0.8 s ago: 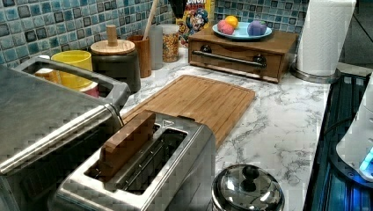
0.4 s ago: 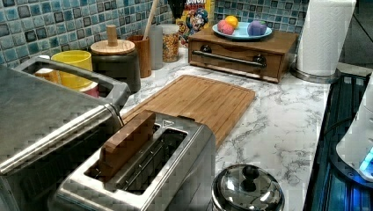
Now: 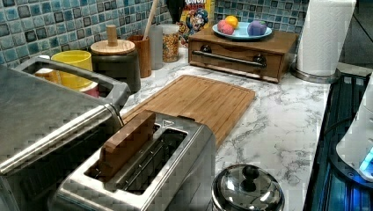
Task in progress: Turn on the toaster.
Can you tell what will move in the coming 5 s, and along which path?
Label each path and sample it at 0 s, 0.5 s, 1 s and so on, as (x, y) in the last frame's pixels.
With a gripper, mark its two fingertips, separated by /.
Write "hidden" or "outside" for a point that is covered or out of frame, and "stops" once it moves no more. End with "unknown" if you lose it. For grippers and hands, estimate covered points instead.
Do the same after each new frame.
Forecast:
brown wooden toast slice: (128, 149) (128, 149) (128, 149) (128, 149) (128, 149) (128, 149) (128, 150) (128, 150) (128, 151) (128, 158) (128, 160)
black robot gripper: (174, 24)/(177, 23) (173, 46)/(175, 45) (171, 67)/(174, 66) (176, 67)/(179, 66) (180, 82)/(182, 80) (182, 98)/(185, 96) (181, 105)/(184, 104) (181, 113)/(184, 111) (180, 121)/(184, 119) (181, 130)/(184, 128) (181, 132)/(184, 131)

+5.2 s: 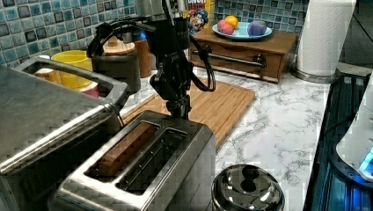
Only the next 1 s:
brown wooden toast slice: (128, 161) (127, 165) (126, 169)
black robot gripper: (181, 133)/(184, 132) (179, 137)/(182, 135) (177, 140)/(180, 139)

